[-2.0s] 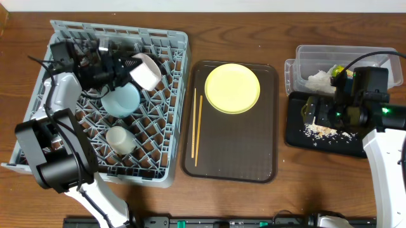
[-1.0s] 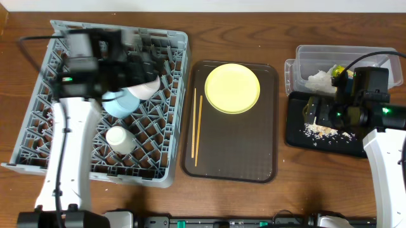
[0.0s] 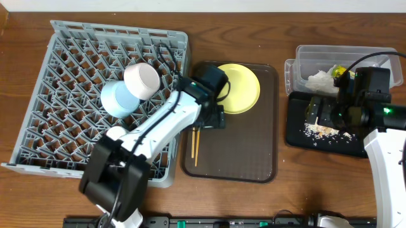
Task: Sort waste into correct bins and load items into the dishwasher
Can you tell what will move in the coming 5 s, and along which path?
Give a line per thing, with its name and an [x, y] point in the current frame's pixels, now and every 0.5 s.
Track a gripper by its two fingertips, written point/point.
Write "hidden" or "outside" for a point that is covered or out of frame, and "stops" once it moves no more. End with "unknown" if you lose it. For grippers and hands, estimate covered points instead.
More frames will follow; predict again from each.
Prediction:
wooden chopstick: [199, 131] [199, 131] [207, 132] [200, 123] [192, 115] [183, 114] [173, 115] stops
robot's left gripper: [197, 119]/[226, 118] [205, 128]/[232, 129] [214, 130]/[226, 130] [218, 131]/[219, 131] [208, 112]/[208, 112] [173, 98]/[174, 98] [174, 102]/[178, 102] [164, 95]/[180, 98] [186, 97]/[205, 100] [198, 114]/[216, 116] [198, 121]/[215, 123]

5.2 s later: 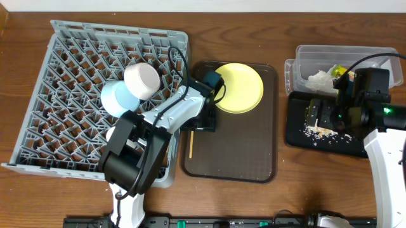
wooden chopstick: [193, 123] [199, 125] [200, 123] [180, 111] [169, 110] [170, 115] stops
yellow plate: [236, 88] [236, 88] [236, 88] [236, 88] [236, 88] [236, 88] [236, 88] [234, 90] [226, 102] [221, 107] [216, 111]
robot's left gripper: [198, 123]/[215, 124] [207, 123]/[212, 123] [206, 125]/[207, 125] [189, 100]/[189, 100] [173, 100]/[175, 101] [169, 96]/[184, 98] [218, 70]/[238, 81] [237, 95]/[253, 107] [236, 121]/[245, 129] [245, 133]/[253, 141] [245, 129]/[246, 130]

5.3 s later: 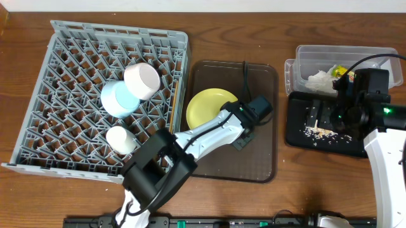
yellow plate: [214, 113] [200, 98] [185, 83] [176, 79] [173, 91] [172, 99] stops
robot's left gripper: [242, 131]/[243, 132] [244, 103]/[245, 104] [203, 65]/[204, 65] [187, 62]/[187, 62] [158, 63]/[173, 60] [120, 91]/[145, 85] [114, 118]/[142, 116] [105, 135]/[141, 137] stops
robot's right gripper: [306, 114]/[336, 122] [306, 115]/[336, 123] [306, 115]/[336, 123] [306, 115]/[336, 123] [304, 107]/[334, 115] [278, 95]/[309, 93] [281, 112]/[313, 113] [301, 130]/[337, 132] [301, 137]/[337, 140] [306, 127]/[345, 127] [305, 123]/[342, 122]

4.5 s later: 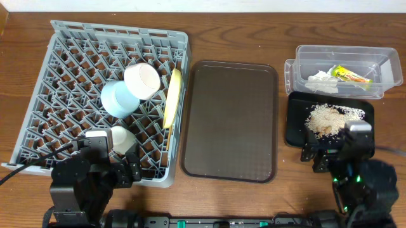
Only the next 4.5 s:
robot's left gripper: [105, 136]/[141, 137] [106, 136]/[141, 138] [106, 136]/[141, 137] [106, 136]/[141, 137] [107, 140]/[142, 142] [120, 129]/[152, 133] [121, 124]/[152, 127] stops
robot's right gripper: [306, 127]/[345, 127] [305, 123]/[341, 122] [295, 130]/[329, 129] stops

